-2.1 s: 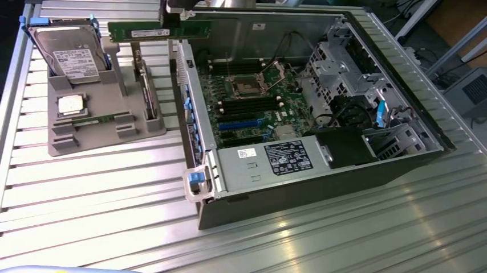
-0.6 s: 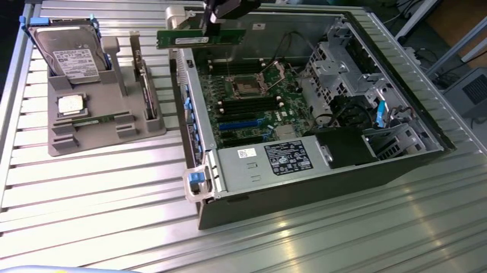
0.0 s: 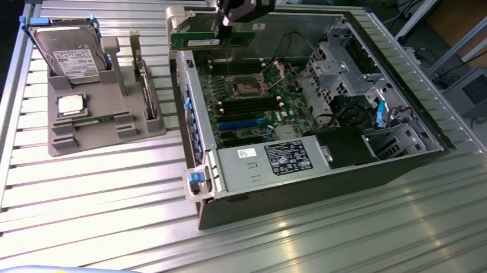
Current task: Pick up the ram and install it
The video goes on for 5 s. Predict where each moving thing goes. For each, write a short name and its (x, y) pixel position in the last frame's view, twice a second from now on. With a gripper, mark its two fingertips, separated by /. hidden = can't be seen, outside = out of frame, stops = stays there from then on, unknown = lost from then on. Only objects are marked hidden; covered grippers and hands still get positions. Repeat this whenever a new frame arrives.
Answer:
green RAM stick: (212, 40) (222, 41) (230, 43) (239, 45) (245, 45) (250, 45) (256, 45) (262, 46) (269, 45) (274, 45) (279, 45)
black robot gripper: (223, 38)/(222, 35) (232, 39)/(231, 36) (240, 40)/(240, 37) (249, 41)/(248, 38) (254, 41)/(253, 38) (260, 41)/(259, 38) (265, 41)/(264, 38) (271, 41)/(270, 38) (277, 41)/(277, 38) (283, 41)/(282, 38) (287, 41)/(286, 38)

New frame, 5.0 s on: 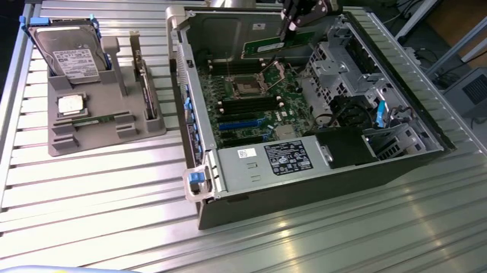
green RAM stick: (279, 45) (285, 44) (291, 44) (298, 44) (306, 44) (312, 43) (316, 42) (316, 40) (316, 36) stops
black robot gripper: (287, 41)/(286, 38) (293, 41)/(292, 38) (299, 40)/(298, 37) (307, 40)/(306, 37) (315, 40)/(314, 37) (321, 40)/(320, 37) (325, 39)/(324, 36) (325, 36)/(325, 33) (324, 33)/(324, 30) stops

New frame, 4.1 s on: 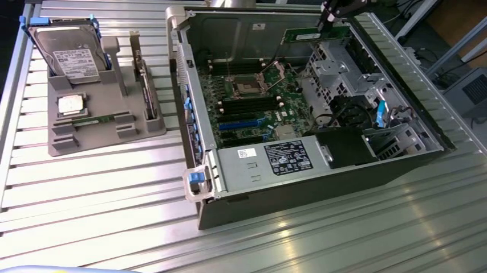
green RAM stick: (316, 35) (317, 34) (319, 34) (320, 34) (316, 34) (312, 35) (308, 36) (304, 37) (302, 38) (300, 39) (298, 40)
black robot gripper: (324, 32)/(323, 29) (326, 31)/(325, 28) (327, 31)/(327, 28) (328, 30)/(327, 27) (324, 31)/(323, 28) (319, 32)/(319, 29) (315, 33)/(314, 30) (312, 34)/(311, 31) (310, 35)/(309, 32) (308, 36)/(307, 33) (307, 37)/(306, 34)

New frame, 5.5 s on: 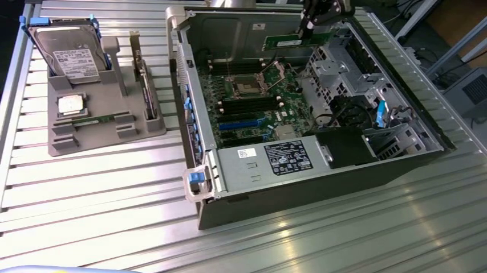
green RAM stick: (297, 42) (295, 43) (294, 44) (293, 46) (291, 47) (291, 48) (290, 49) (289, 51) (288, 52) stops
black robot gripper: (305, 39)/(304, 36) (304, 40)/(303, 37) (302, 41)/(301, 38) (300, 43)/(300, 40) (299, 44)/(298, 41) (298, 46)/(297, 43) (298, 47)/(297, 44) (297, 48)/(296, 45) (296, 49)/(296, 46) stops

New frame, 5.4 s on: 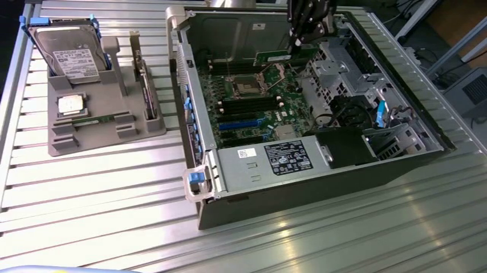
green RAM stick: (286, 56) (285, 58) (284, 59) (283, 60) (282, 62) (281, 63) (280, 65) (279, 66) (278, 68) (277, 69) (276, 71)
black robot gripper: (294, 54)/(293, 51) (293, 55)/(292, 52) (293, 56)/(292, 53) (292, 58)/(291, 55) (290, 59)/(290, 56) (289, 61)/(288, 58) (288, 63)/(287, 59) (287, 64)/(286, 61) (286, 66)/(285, 63) (285, 67)/(284, 64) (284, 69)/(283, 66)

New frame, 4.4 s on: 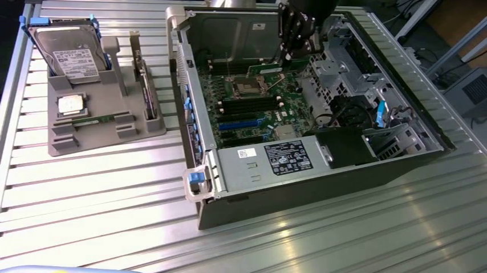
green RAM stick: (278, 69) (276, 71) (275, 72) (274, 74) (272, 76) (269, 79) (266, 81) (263, 83) (259, 86) (258, 89) (256, 90)
black robot gripper: (285, 67)/(285, 64) (284, 69)/(283, 66) (283, 71)/(282, 68) (281, 72)/(280, 69) (279, 75)/(278, 72) (277, 77)/(276, 74) (273, 79)/(272, 76) (269, 82)/(269, 79) (266, 84)/(265, 81) (264, 87)/(263, 84) (263, 89)/(262, 86)

